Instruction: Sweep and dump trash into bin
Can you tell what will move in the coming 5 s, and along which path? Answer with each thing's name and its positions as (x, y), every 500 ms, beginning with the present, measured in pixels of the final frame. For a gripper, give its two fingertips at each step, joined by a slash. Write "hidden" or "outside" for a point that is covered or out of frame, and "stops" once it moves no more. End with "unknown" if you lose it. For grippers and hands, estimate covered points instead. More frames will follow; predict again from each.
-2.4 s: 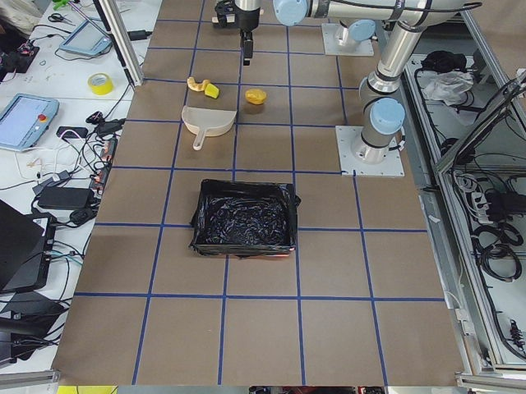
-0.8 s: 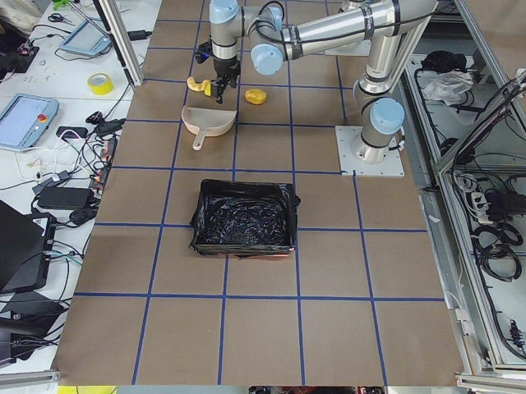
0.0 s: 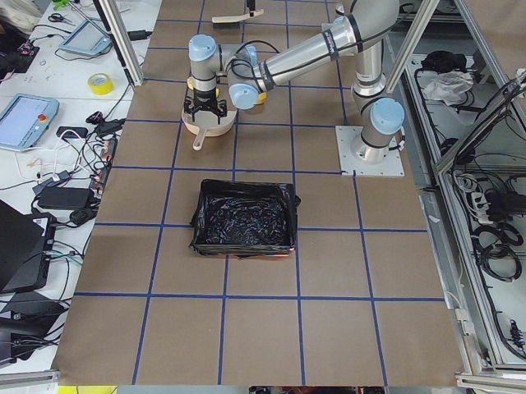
beige hand brush with black bristles: (235, 19) (235, 19) (235, 19) (233, 16) (229, 12) (223, 18) (217, 31) (212, 50) (210, 60) (209, 68) (208, 76)
robot's left gripper: (192, 128)/(214, 132) (192, 136)/(214, 138) (192, 138)/(213, 140) (197, 140)/(206, 141) stops
robot's right gripper: (251, 20)/(249, 12) (252, 22)/(250, 14) (252, 20)/(250, 15) (252, 20)/(251, 17) (248, 13)/(247, 10) (243, 17)/(243, 14) (236, 35)/(236, 32) (231, 53)/(231, 50) (225, 62)/(225, 59) (225, 69)/(225, 66) (227, 78)/(227, 74)

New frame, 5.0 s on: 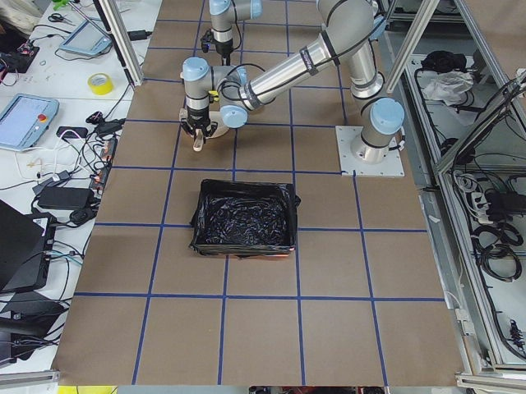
beige dustpan: (205, 125) (205, 125) (205, 125) (205, 125) (205, 125) (205, 125) (208, 126) (214, 128) (220, 130) (231, 130) (244, 127)
beige hand brush with black bristles: (208, 76) hidden hidden hidden hidden hidden hidden hidden (265, 72) stops
curved croissant piece: hidden hidden hidden hidden hidden hidden hidden hidden (215, 126) (223, 124) (235, 122)
yellow sponge wedge: (212, 93) (213, 98) (214, 104) (215, 109) (216, 113) (217, 117) (221, 121) (230, 124) (239, 128) (248, 128) (257, 127)
robot's left gripper: (196, 141)/(204, 142) (196, 142)/(204, 142) (196, 141)/(204, 142) (196, 141)/(204, 142) (196, 141)/(204, 142) (196, 141)/(204, 142) (195, 137)/(202, 138) (198, 138)/(206, 138) (214, 149)/(223, 148) (232, 169)/(242, 168) (242, 148)/(251, 148)
robot's right gripper: (227, 78)/(227, 75) (232, 91)/(233, 87) (233, 97)/(235, 94) (237, 106)/(239, 103) (238, 112)/(240, 109) (239, 103)/(241, 100) (248, 76)/(250, 72) (272, 62)/(274, 59) (285, 74)/(286, 70) (285, 81)/(286, 77) (285, 82)/(286, 78)

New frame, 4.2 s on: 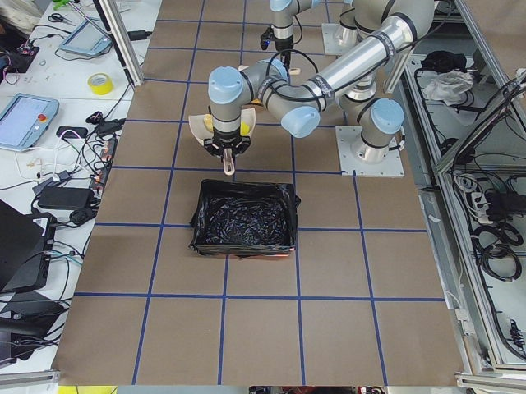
beige dustpan: (223, 131) (235, 129) (248, 126) (255, 124) (255, 122) (253, 120) (251, 118) (248, 119) (244, 119) (241, 121) (242, 138)
beige hand brush with black bristles: (265, 72) (265, 75) (264, 77) (264, 81) (263, 86) (261, 93) (256, 100) (252, 93) (247, 80) (241, 67) (233, 43)
curved croissant piece: (215, 126) (227, 124) (240, 122) (246, 120) (246, 119) (245, 118) (243, 118) (241, 118) (237, 119) (234, 120) (236, 138)
yellow sponge wedge: (242, 129) (252, 128) (261, 126) (265, 125) (265, 124) (263, 122) (259, 121) hidden hidden hidden hidden
golden oval bread roll: (256, 96) hidden hidden hidden hidden hidden (241, 108) (238, 108) (233, 108) (228, 110) (228, 127)
robot's left gripper: (222, 158)/(232, 158) (234, 163)/(244, 162) (246, 148)/(255, 148) (250, 141)/(258, 142) (250, 142)/(257, 143) (247, 137)/(254, 137) (244, 136)/(252, 136) (241, 134)/(248, 135) (240, 134)/(248, 134) (236, 139)/(244, 139) (237, 153)/(246, 153)
robot's right gripper: (286, 77)/(287, 73) (285, 81)/(286, 78) (285, 82)/(286, 79) (285, 84)/(285, 81) (283, 91)/(284, 88) (280, 100)/(281, 96) (277, 107)/(279, 104) (275, 106)/(277, 103) (272, 94)/(273, 91) (265, 71)/(266, 67) (248, 40)/(249, 36)

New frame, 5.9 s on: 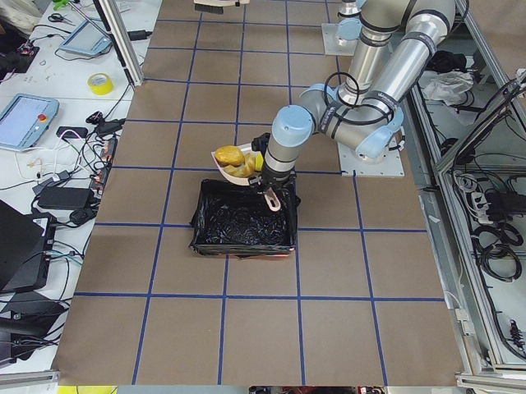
beige dustpan: (244, 167) (255, 181) (262, 228) (260, 236) (255, 227) (226, 193) (198, 158) (181, 133) (188, 129) (196, 126) (201, 124)
beige hand brush with black bristles: (218, 3) (223, 5) (231, 14) (236, 17) stops
curved croissant piece: (240, 168) (251, 184) (256, 227) hidden hidden hidden hidden (246, 236) stops
yellow sponge wedge: (259, 163) (271, 179) hidden hidden (251, 224) (259, 229) (266, 234) (272, 238) stops
golden oval bread roll: (229, 156) (239, 172) (247, 215) (242, 216) (234, 205) (233, 203) stops
robot's left gripper: (263, 195)/(272, 193) (279, 225)/(289, 223) (280, 263)/(291, 262) (262, 257)/(275, 256) (238, 232)/(251, 231) (193, 182)/(206, 184) (160, 131)/(171, 136) (170, 132)/(179, 134) (185, 138)/(193, 139) (191, 141)/(199, 141) (192, 142)/(206, 142)
robot's right gripper: (237, 7)/(237, 4) (245, 11)/(245, 8) (250, 16)/(251, 13) (251, 17)/(252, 15) (251, 17)/(251, 12) (250, 13)/(250, 7) (245, 1)/outside outside outside stops

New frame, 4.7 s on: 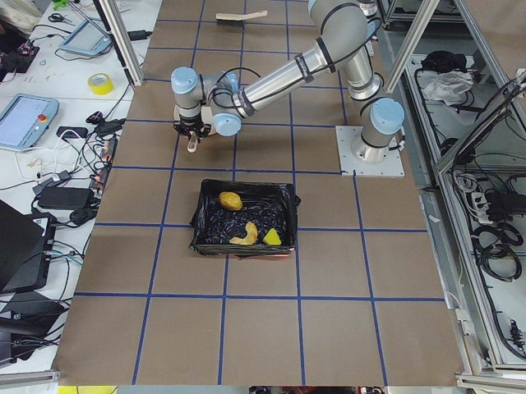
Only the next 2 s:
robot's left gripper: (193, 142)/(201, 142) (189, 132)/(209, 133) (199, 96)/(223, 93) (228, 80)/(245, 68) (242, 76)/(245, 59)

